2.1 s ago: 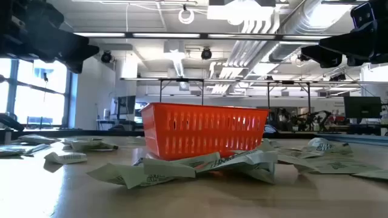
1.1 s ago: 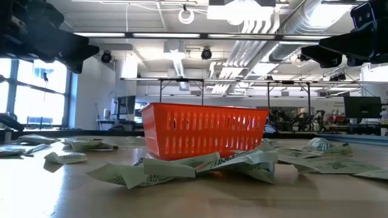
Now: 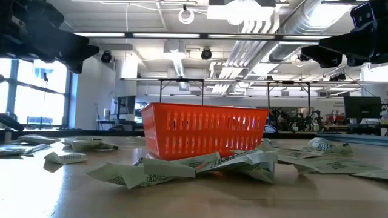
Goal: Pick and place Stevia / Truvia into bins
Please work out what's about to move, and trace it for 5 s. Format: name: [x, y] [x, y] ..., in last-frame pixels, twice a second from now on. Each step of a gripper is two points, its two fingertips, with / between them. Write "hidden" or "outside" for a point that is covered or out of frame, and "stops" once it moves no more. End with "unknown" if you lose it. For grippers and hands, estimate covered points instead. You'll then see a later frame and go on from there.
robot's left gripper: [98, 49]/[86, 39] [98, 49]/[86, 39] [102, 39]/[93, 31] [99, 11]/outside [97, 8]/outside [97, 9]/outside [100, 17]/outside [104, 34]/[99, 15] [106, 48]/[104, 31] [105, 54]/[104, 37] [105, 59]/[104, 42]
robot's right gripper: [318, 45]/[300, 53] [318, 45]/[300, 53] [318, 45]/[300, 53] [318, 45]/[300, 53] [318, 45]/[300, 53] [313, 50]/[299, 51] [297, 49]/[300, 75] [303, 22]/[298, 51] [283, 33]/[288, 58] [323, 108]/[332, 120] [320, 147]/[324, 150]

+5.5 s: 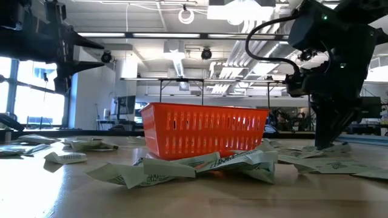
light green sweetener packet: [327, 149] [274, 103] hidden hidden hidden hidden hidden hidden hidden hidden hidden
light green sweetener packet: [87, 139] [87, 139] [87, 139] [87, 139] [87, 139] [87, 139] [87, 139] [87, 139] [87, 139] [93, 137] [126, 120]
robot's left gripper: [104, 62]/[104, 46] [105, 63]/[105, 46] [104, 62]/[104, 46] [102, 67]/[99, 44] [105, 74]/[105, 47] [116, 48]/[114, 24] [107, 72]/[120, 67] [94, 119]/[105, 121] [89, 130]/[95, 133] [81, 143]/[84, 144] [129, 117]/[129, 117]
robot's right gripper: [321, 152]/[322, 152] [242, 75]/[242, 75] [204, 83]/[204, 84] [209, 110]/[213, 118] [236, 70]/[245, 75] [308, 104]/[310, 105] [295, 117]/[299, 116] [282, 114]/[286, 114] [281, 114]/[286, 114] [278, 113]/[286, 113] [290, 105]/[301, 109]

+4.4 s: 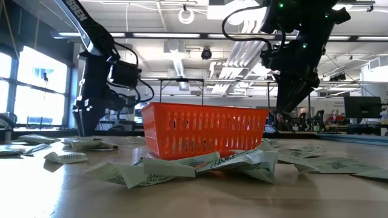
light green sweetener packet: [89, 139] [112, 131] [182, 73] [198, 90] hidden hidden hidden hidden hidden hidden hidden
light green sweetener packet: [297, 153] [297, 153] [297, 153] [297, 153] [297, 153] [297, 153] [296, 152] [289, 139] [277, 117] [234, 93] hidden
robot's left gripper: [80, 143]/[84, 145] [112, 131]/[113, 131] [181, 81]/[181, 81] [191, 101]/[190, 99] [168, 104]/[170, 81] [126, 74]/[131, 53] [100, 67]/[108, 50] [100, 68]/[109, 53] [99, 69]/[107, 54] [98, 69]/[106, 57] [32, 65]/[41, 65]
robot's right gripper: [278, 113]/[286, 113] [284, 106]/[294, 109] [304, 100]/[320, 107] [328, 102]/[343, 110] [339, 101]/[329, 106] [317, 125]/[299, 126] [316, 153]/[292, 149] [301, 146]/[284, 144] [305, 144]/[304, 144] [228, 66]/[228, 67] [209, 77]/[205, 82]

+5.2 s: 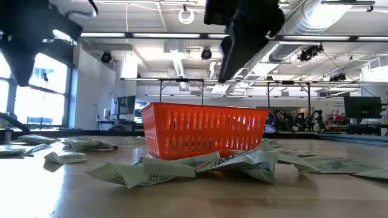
light green sweetener packet: [38, 140] [38, 140] [42, 139] [50, 136] [68, 116] [56, 120] [39, 140] [39, 140] [44, 139] [50, 139] [47, 143]
light green sweetener packet: [24, 143] [24, 143] [29, 142] [36, 140] [55, 122] [40, 125] [23, 141] [24, 143] [31, 145] [65, 131] [101, 108]
robot's left gripper: [23, 87]/[25, 90] [50, 116]/[47, 119] [50, 134]/[35, 140] [51, 138]/[47, 139] [80, 110]/[79, 110] [57, 116]/[56, 116] [47, 116]/[43, 116] [40, 132]/[29, 137] [15, 146]/[13, 147] [70, 120]/[70, 120] [59, 117]/[64, 120]
robot's right gripper: [227, 79]/[221, 84] [250, 77]/[239, 85] [274, 87]/[262, 91] [285, 91]/[273, 93] [284, 76]/[273, 78] [298, 61]/[287, 65] [305, 71]/[290, 70] [316, 88]/[299, 85] [317, 89]/[301, 87] [300, 74]/[292, 71] [303, 57]/[302, 58]

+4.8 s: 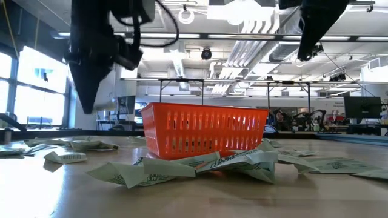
light green sweetener packet: [84, 145] [90, 143] [97, 142] [113, 133] [170, 95] hidden hidden hidden hidden hidden hidden
light green sweetener packet: [270, 144] [270, 144] [270, 144] [270, 144] [270, 144] [270, 144] [270, 144] [270, 144] [271, 143] [271, 142] [269, 126]
robot's left gripper: [84, 115]/[85, 115] [56, 117]/[69, 120] [90, 137]/[90, 142] [102, 143]/[102, 145] [150, 107]/[150, 107] [213, 97]/[214, 93] [156, 86]/[168, 72] [130, 52]/[141, 41] [103, 64]/[107, 61] [85, 68]/[88, 66] [80, 71]/[83, 70]
robot's right gripper: [301, 57]/[300, 58] [303, 58]/[300, 58] [300, 60]/[299, 61] [298, 60]/[301, 62] [301, 61]/[303, 62] [323, 64]/[316, 64] [347, 104]/[316, 106] [282, 133]/[279, 131] [254, 131]/[264, 133] [259, 142]/[267, 141] [258, 132]/[259, 132]

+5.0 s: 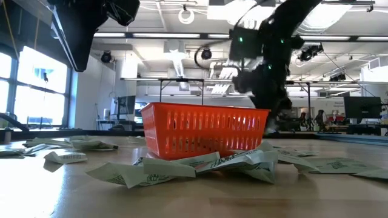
light green sweetener packet: [269, 126] hidden hidden hidden hidden [229, 102] hidden hidden hidden hidden hidden
robot's left gripper: [80, 71]/[83, 70] [82, 72]/[84, 70] [88, 71]/[91, 69] [96, 55]/[101, 51] [93, 57]/[97, 53] [93, 58]/[97, 54] [99, 57]/[103, 53] [60, 58]/[66, 59] [64, 110]/[77, 114] [85, 127]/[101, 131] [77, 146]/[84, 149]
robot's right gripper: [258, 132]/[259, 132] [252, 107]/[258, 111] [240, 113]/[248, 113] [231, 140]/[239, 138] [235, 148]/[237, 148] [225, 102]/[225, 102] [218, 79]/[217, 84] [240, 62]/[241, 78] [274, 72]/[275, 80] [268, 75]/[273, 82] [266, 76]/[272, 82]

